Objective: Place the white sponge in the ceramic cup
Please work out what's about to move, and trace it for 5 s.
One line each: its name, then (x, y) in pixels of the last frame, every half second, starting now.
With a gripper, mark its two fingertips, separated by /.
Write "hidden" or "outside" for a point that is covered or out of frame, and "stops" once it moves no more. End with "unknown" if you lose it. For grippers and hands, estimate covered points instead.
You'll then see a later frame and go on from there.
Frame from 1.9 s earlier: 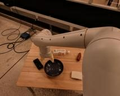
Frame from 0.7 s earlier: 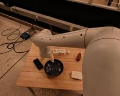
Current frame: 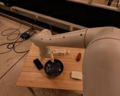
robot's right gripper: (42, 63)/(54, 61) (42, 63)/(54, 61) (42, 63)/(54, 61) (42, 63)/(54, 62) (49, 67)/(60, 64) (57, 69)/(68, 66) (64, 71)/(75, 70) (65, 74)/(76, 75) (65, 77)/(76, 80) (66, 79)/(77, 83) (65, 77)/(75, 81)

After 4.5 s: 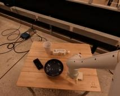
white sponge: (77, 75) (78, 75) (78, 74) (79, 73) (80, 70) (81, 68) (81, 68) stops
robot's right gripper: (66, 79)/(77, 83) (65, 77)/(75, 81) (65, 76)/(75, 80) (66, 72)/(76, 76) (67, 68)/(77, 72) (67, 65)/(76, 70) (68, 64)/(78, 67) (68, 65)/(78, 67) (73, 67)/(83, 67) (76, 67)/(86, 68) (76, 68)/(86, 68)

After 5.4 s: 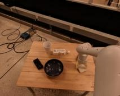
white sponge: (82, 68) (80, 67) (79, 66) (76, 64) (70, 58) (63, 52) (58, 48) (56, 45) (53, 44) (50, 43) (48, 43)
robot's right gripper: (77, 68)/(86, 68) (80, 68)/(81, 68) (79, 66)/(79, 66) (76, 63)/(76, 63) (70, 58)/(70, 58) (62, 52)/(62, 51) (56, 47)/(57, 46) (54, 45)/(55, 44) (51, 43)/(52, 43) (48, 42)/(49, 42) (46, 42)/(47, 42)

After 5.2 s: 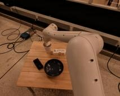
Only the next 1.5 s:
robot's right gripper: (45, 42)/(47, 42) (42, 43)/(49, 41) (40, 44)/(51, 41) (40, 44)/(51, 41)

